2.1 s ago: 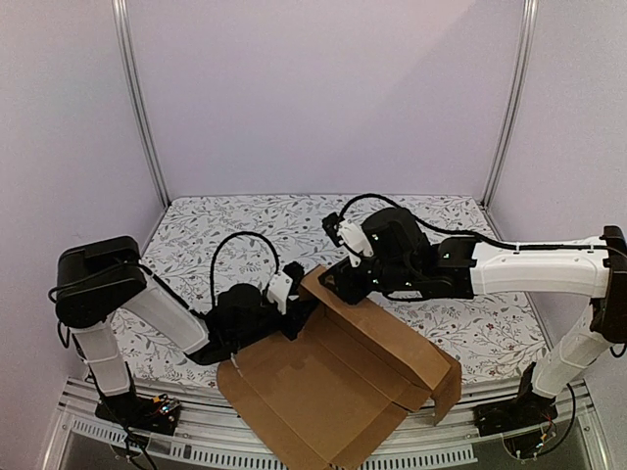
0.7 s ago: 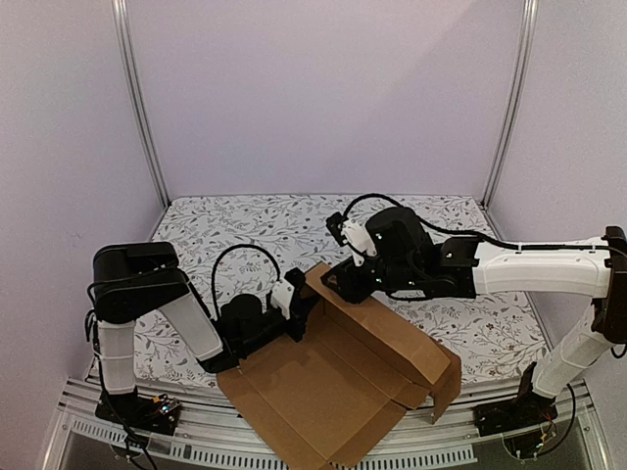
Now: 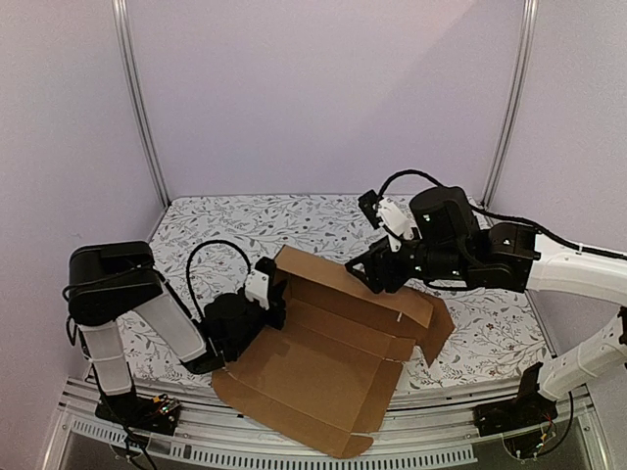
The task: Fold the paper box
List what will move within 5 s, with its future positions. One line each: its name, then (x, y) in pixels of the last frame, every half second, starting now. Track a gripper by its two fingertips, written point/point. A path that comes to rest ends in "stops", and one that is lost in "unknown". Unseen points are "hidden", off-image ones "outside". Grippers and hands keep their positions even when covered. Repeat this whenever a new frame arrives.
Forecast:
brown cardboard box: (327, 350) (319, 339) (319, 339) (320, 339) (322, 340) (323, 341) (325, 342) (326, 343) (331, 337) (325, 328) (315, 312)
robot's left gripper: (283, 280)/(284, 280) (261, 280)/(262, 280) (252, 287)/(253, 287) (254, 292)/(255, 292) (250, 294)/(251, 294) (254, 297)/(255, 297) (255, 297)/(256, 297) (256, 300)/(257, 300) (260, 295)/(261, 295) (256, 287)/(257, 287) (238, 272)/(239, 271)
robot's right gripper: (347, 266)/(369, 250) (397, 250)/(402, 246) (397, 257)/(397, 257) (384, 263)/(384, 263) (379, 259)/(379, 259) (391, 249)/(391, 249) (385, 269)/(385, 269) (370, 266)/(370, 266) (359, 245)/(359, 245) (365, 249)/(365, 249) (396, 253)/(396, 253)

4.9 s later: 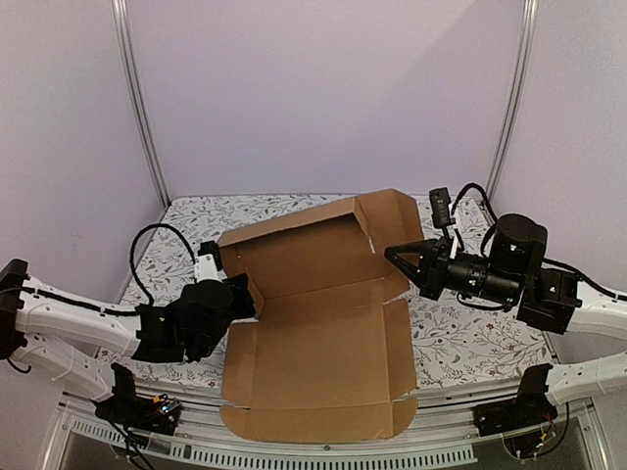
brown cardboard box: (320, 321) (302, 292) (292, 280) (288, 276) (290, 282) (296, 289) (307, 298) (304, 297) (297, 294) (292, 295) (291, 298)
robot's left gripper: (243, 276)/(244, 276) (227, 261)/(227, 261) (222, 257)/(223, 257) (225, 258)/(225, 257) (229, 261)/(229, 260) (230, 263)/(231, 262) (235, 265)/(236, 265) (236, 262)/(237, 261) (222, 261)/(223, 261) (212, 266)/(213, 265) (210, 266)/(211, 266)
robot's right gripper: (385, 253)/(385, 253) (422, 253)/(422, 253) (396, 258)/(396, 257) (377, 233)/(377, 233) (357, 230)/(357, 230) (352, 251)/(352, 251) (364, 269)/(364, 268) (390, 270)/(392, 265) (411, 270)/(412, 266) (374, 292)/(374, 289) (377, 300)/(378, 298)

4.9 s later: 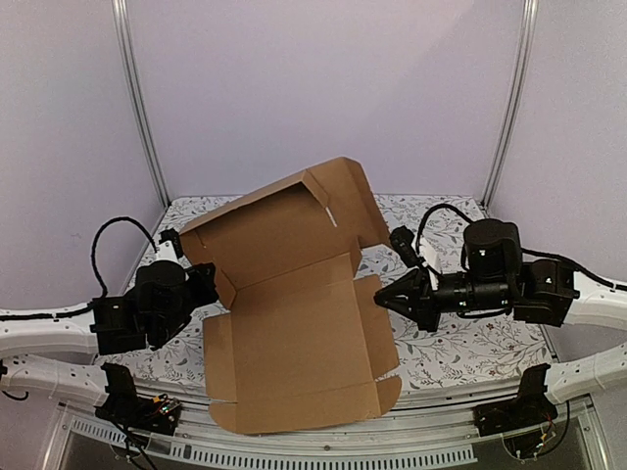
brown cardboard box: (291, 298) (290, 299) (289, 301) (287, 307) (283, 316) (283, 321) (280, 321) (279, 320) (278, 320) (278, 317) (280, 313)
robot's right gripper: (375, 299)/(376, 297) (383, 300)/(386, 295) (400, 286)/(411, 266) (410, 254)/(422, 227) (385, 271)/(391, 244) (365, 278)/(369, 253) (347, 273)/(355, 250) (327, 276)/(340, 258) (318, 262)/(335, 248) (310, 261)/(329, 249) (308, 252)/(328, 242)

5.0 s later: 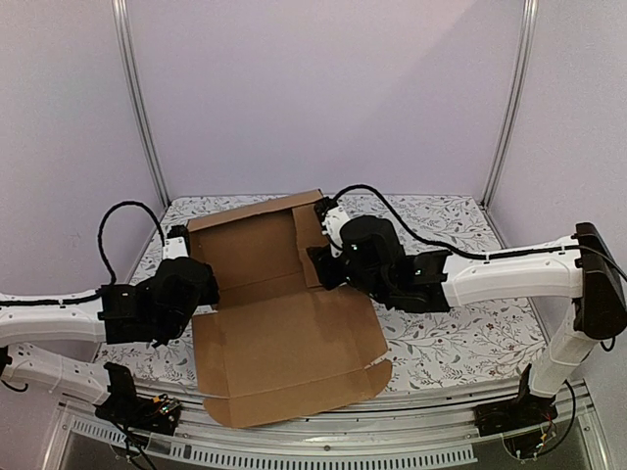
brown cardboard box: (280, 312) (277, 312) (278, 315) (277, 323) (279, 325) (282, 320) (284, 317) (285, 314) stops
robot's left gripper: (205, 268)/(206, 267) (200, 267)/(201, 267) (203, 266)/(204, 266) (204, 270)/(205, 270) (206, 273)/(207, 273) (206, 272)/(207, 272) (209, 272)/(210, 271) (209, 270)/(211, 269) (209, 268)/(211, 268) (208, 270)/(219, 268) (202, 274)/(227, 270)
robot's right gripper: (307, 252)/(328, 242) (320, 243)/(321, 243) (306, 249)/(325, 241) (307, 275)/(328, 266) (313, 291)/(334, 282) (328, 276)/(332, 275) (321, 268)/(335, 262) (318, 240)/(332, 234) (330, 229)/(330, 228) (329, 231)/(329, 230) (326, 236)/(327, 235)

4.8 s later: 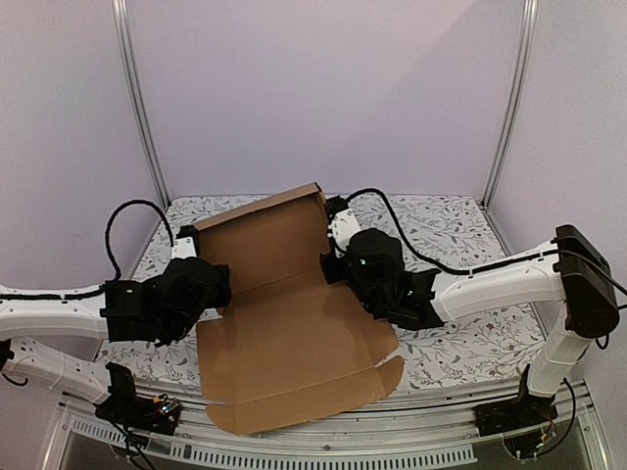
brown cardboard box: (286, 313) (295, 313) (307, 322) (307, 342) (311, 352) (312, 355) (313, 357) (315, 360) stops
robot's left gripper: (206, 272)/(228, 269) (191, 278)/(219, 275) (188, 265)/(214, 269) (223, 227)/(240, 231) (284, 221)/(289, 222) (311, 235)/(312, 236) (322, 243)/(323, 243) (329, 249)/(329, 250) (333, 258)/(333, 258) stops
robot's right gripper: (328, 233)/(329, 233) (330, 231)/(331, 231) (329, 241)/(330, 241) (316, 263)/(317, 262) (314, 276)/(314, 276) (314, 281)/(315, 281) (313, 285)/(317, 281) (317, 288)/(323, 282) (316, 274)/(322, 268) (317, 277)/(318, 276) (314, 283)/(323, 274)

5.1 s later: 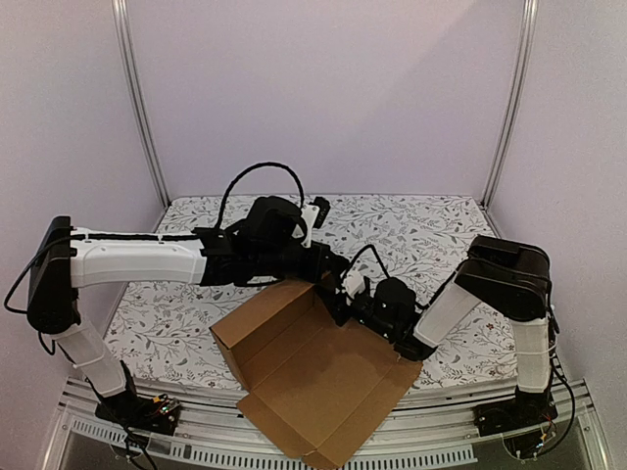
brown cardboard box: (316, 364) (316, 364) (316, 364) (316, 364) (316, 364) (315, 364) (314, 364) (310, 361) (305, 358) (316, 337) (327, 317)
robot's left gripper: (334, 260)/(334, 260) (333, 259)/(334, 259) (333, 259)/(334, 259) (333, 258)/(333, 258) (333, 258)/(334, 259) (333, 259)/(334, 259) (333, 259)/(333, 259) (332, 258)/(333, 258) (315, 256)/(323, 259) (272, 230)/(289, 235) (232, 223)/(251, 227)
robot's right gripper: (315, 286)/(326, 276) (332, 300)/(351, 284) (366, 303)/(394, 282) (403, 344)/(433, 336) (415, 373)/(438, 379) (400, 370)/(420, 377) (400, 360)/(413, 366) (407, 360)/(407, 360) (402, 332)/(402, 332) (413, 291)/(413, 291) (416, 244)/(416, 244)

